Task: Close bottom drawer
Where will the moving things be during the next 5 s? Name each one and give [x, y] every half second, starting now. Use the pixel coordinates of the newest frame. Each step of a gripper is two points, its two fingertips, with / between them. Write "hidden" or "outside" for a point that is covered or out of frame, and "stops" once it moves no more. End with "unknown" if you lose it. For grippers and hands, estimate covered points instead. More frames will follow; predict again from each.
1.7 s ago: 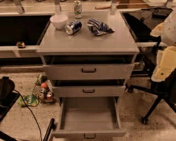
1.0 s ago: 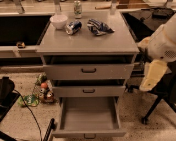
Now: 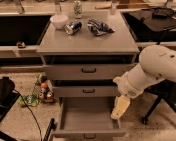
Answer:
white robot gripper with yellow fingers: [114, 118]/[113, 81] [111, 123]/[110, 86] [108, 128]/[106, 92] [105, 133]/[103, 98] [103, 136]/[101, 102] [100, 137]/[99, 106] [96, 139]/[94, 113] [93, 138]/[91, 120] [91, 131]/[91, 128] [92, 138]/[92, 135] [94, 140]/[94, 139]

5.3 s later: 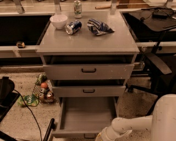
gray drawer with black handle: [89, 117] [89, 117] [89, 117] [89, 117] [89, 116] [89, 116] [89, 113] [89, 112] [89, 111] [89, 109] [89, 108]
white robot gripper with yellow fingers: [96, 140]/[95, 140] [98, 140]/[98, 140] [101, 140]/[101, 140] [105, 140]/[104, 137] [106, 138]/[105, 136] [106, 136]/[106, 134] [106, 132]/[106, 131] [106, 131]/[106, 129] [106, 129]/[106, 127] [106, 127]/[106, 125] [105, 126]/[105, 124]

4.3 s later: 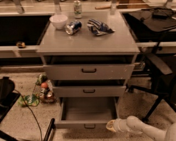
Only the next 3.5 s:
gray drawer with black handle: [89, 110] [89, 108] [89, 107] [89, 106] [89, 105] [89, 103] [89, 99] [89, 97]
white robot gripper with yellow fingers: [106, 128]/[106, 126] [105, 126]/[105, 124] [104, 124]/[104, 123] [103, 123]/[104, 121] [103, 121]/[104, 120] [103, 120]/[105, 117] [102, 121]/[109, 111] [101, 121]/[111, 108]

